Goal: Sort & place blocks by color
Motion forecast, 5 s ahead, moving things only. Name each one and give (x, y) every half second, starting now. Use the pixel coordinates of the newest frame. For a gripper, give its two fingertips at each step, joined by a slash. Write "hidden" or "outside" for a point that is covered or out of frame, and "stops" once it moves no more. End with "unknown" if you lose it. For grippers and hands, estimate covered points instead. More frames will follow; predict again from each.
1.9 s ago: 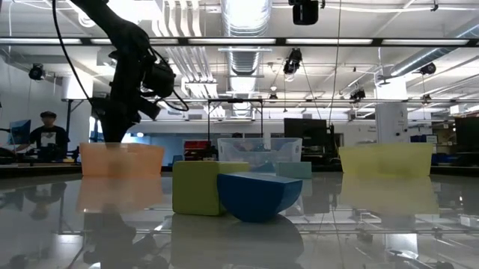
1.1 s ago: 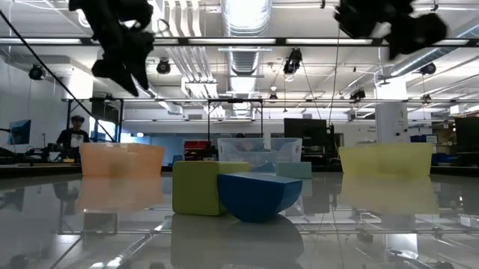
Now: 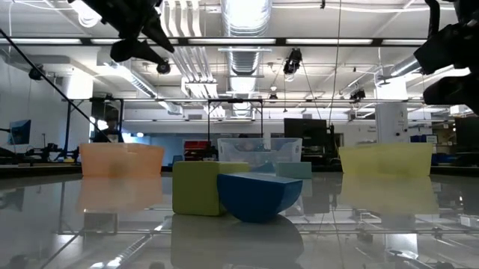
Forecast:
dark blue rectangular block: hidden hidden hidden hidden (330, 67) (267, 78) (259, 121) (259, 147) (253, 165) stops
robot's left gripper: (163, 62)/(171, 51) (165, 64)/(172, 54) (165, 64)/(172, 53) (167, 60)/(175, 48) (191, 16)/outside outside outside outside outside outside outside
robot's right gripper: outside outside outside outside (320, 63)/(322, 72) (258, 76)/(260, 80) (254, 127)/(257, 129) (256, 148)/(259, 149) (257, 148)/(261, 149) (268, 105)/(273, 111) (274, 47)/(276, 56)

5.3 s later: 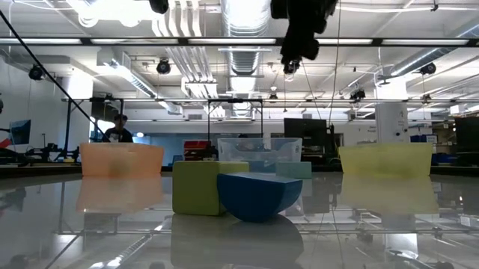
light teal block: (294, 170) (294, 170) (294, 170) (294, 170) (294, 170) (284, 131) (267, 66) (249, 1) hidden hidden hidden
robot's right gripper: (281, 51)/(282, 60) (307, 117)/(306, 122) (304, 143)/(301, 145) (294, 157)/(291, 156) (302, 171)/(298, 168) (299, 172)/(298, 172) (274, 95)/(276, 103) outside/(239, 0) outside stops

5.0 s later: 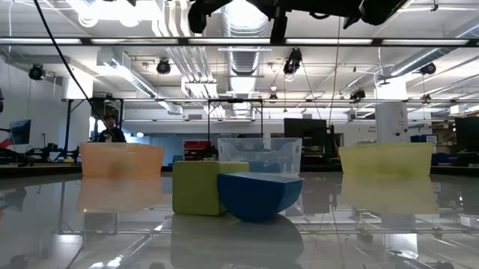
light teal block: hidden hidden hidden (216, 40) (174, 94) (136, 141) (137, 152) hidden hidden hidden hidden
robot's left gripper: outside outside outside (229, 12)/(231, 0) (173, 90)/(180, 85) (135, 134)/(143, 133) (135, 149)/(143, 149) (138, 149)/(149, 148) (146, 132)/(157, 129) (163, 80)/(171, 72) (186, 37)/(191, 23)
robot's right gripper: outside outside outside/(238, 5) outside/(246, 20) outside/(262, 17) outside/(263, 17) outside/(264, 22) outside/(264, 23) outside/(266, 22) outside/(279, 14) outside/(302, 5)

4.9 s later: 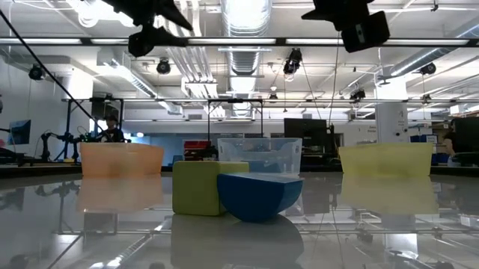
green rectangular block: (210, 188) (210, 188) (210, 188) (210, 188) (210, 188) (207, 188) (207, 169) (207, 150) (228, 130) (261, 111) (311, 112)
robot's left gripper: (183, 45)/(188, 31) outside outside outside outside outside outside outside outside outside outside
robot's right gripper: outside/(299, 5) outside/(285, 7) outside/(237, 12) (248, 77)/(208, 89) (252, 142)/(207, 145) (239, 151)/(192, 151) (234, 163)/(203, 163) (227, 150)/(205, 151) (244, 125)/(248, 129) (266, 103)/(272, 106) (312, 114)/(320, 115)

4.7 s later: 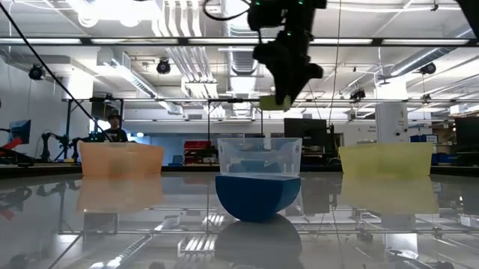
green rectangular block: (275, 103) (332, 117) (361, 133) (371, 141) (375, 150) (376, 162) (373, 168) stops
robot's right gripper: (279, 104)/(286, 106) (334, 120)/(343, 121) (367, 136)/(377, 137) (371, 146)/(382, 147) (377, 152)/(388, 152) (377, 158)/(390, 159) (369, 148)/(386, 150) (336, 102)/(350, 109) (354, 54)/(364, 70) outside outside

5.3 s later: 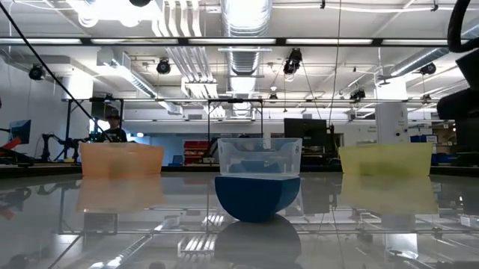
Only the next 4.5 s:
light teal block: hidden hidden (474, 104) (287, 2) hidden hidden hidden hidden hidden hidden

